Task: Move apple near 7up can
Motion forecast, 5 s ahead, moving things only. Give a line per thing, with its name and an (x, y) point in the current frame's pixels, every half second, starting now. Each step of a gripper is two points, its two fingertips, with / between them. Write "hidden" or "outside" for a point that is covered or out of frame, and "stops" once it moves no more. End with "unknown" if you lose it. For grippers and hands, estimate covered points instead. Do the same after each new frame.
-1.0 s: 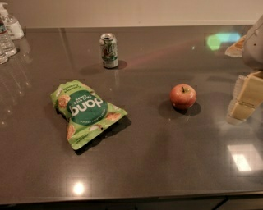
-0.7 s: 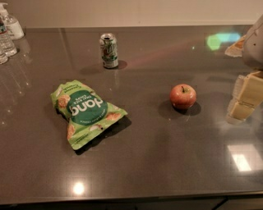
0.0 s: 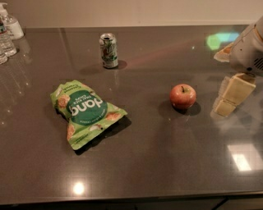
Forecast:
red apple: (183, 97) (183, 97) (183, 97) (183, 97) (183, 97) (182, 95) (180, 88) (171, 78) (159, 69) (149, 65) (141, 64)
robot gripper: (215, 116)/(215, 57) (204, 118)/(206, 65) (196, 119)/(198, 71) (186, 118)/(188, 76) (176, 116)/(178, 82) (173, 107)/(174, 84) (172, 99)/(172, 78) (162, 87)/(164, 68) (150, 77)/(154, 61) (139, 72)/(143, 58) (131, 71)/(136, 57)

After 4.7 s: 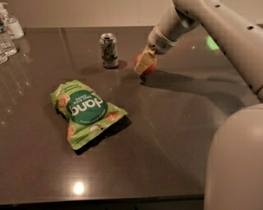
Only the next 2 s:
red apple: (145, 64) (139, 64) (134, 65) (131, 65) (128, 66)
robot gripper: (136, 71)/(141, 57) (129, 71)/(134, 57) (124, 71)/(129, 57) (121, 71)/(126, 58) (118, 71)/(123, 58)

